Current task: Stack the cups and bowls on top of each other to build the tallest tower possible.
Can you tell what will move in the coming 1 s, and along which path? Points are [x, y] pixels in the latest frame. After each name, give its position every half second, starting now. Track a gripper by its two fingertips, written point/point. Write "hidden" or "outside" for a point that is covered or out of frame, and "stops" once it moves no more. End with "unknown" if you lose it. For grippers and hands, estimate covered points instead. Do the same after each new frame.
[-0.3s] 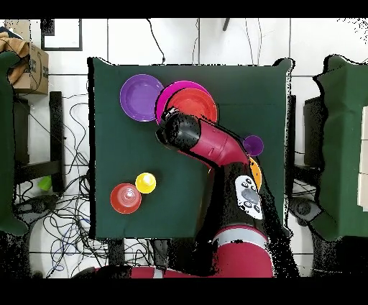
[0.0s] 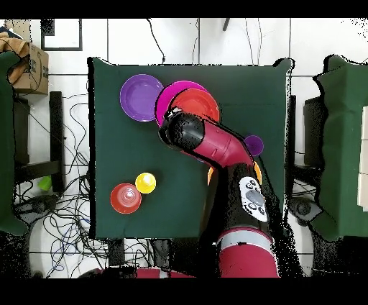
red bowl: [194, 113] [194, 121] [197, 119]
gripper: [178, 114]/[186, 123] [181, 110]/[189, 119] [185, 109]/[193, 118]

